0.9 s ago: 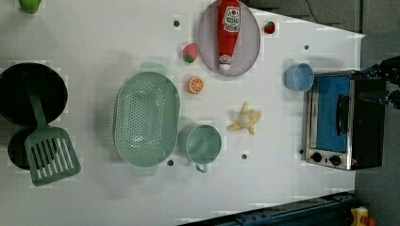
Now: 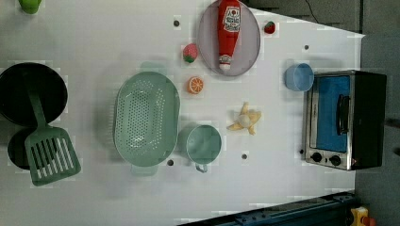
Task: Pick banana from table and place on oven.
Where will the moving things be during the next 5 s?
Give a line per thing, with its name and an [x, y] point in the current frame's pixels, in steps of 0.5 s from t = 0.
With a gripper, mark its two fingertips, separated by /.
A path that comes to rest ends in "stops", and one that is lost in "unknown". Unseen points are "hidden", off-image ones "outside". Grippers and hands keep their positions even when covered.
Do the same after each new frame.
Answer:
peeled yellow toy banana: [246, 120] [246, 120] [246, 120] [246, 121] [245, 124] [245, 127] [301, 115] [377, 107] [390, 113] [382, 116] [374, 118]
black robot gripper: outside [271, 115]/[288, 134] [258, 114]/[274, 133] [249, 113]/[263, 130] [248, 117]/[258, 130] [246, 122]/[253, 129] [306, 109]/[311, 117] outside outside outside [379, 104]/[389, 125]

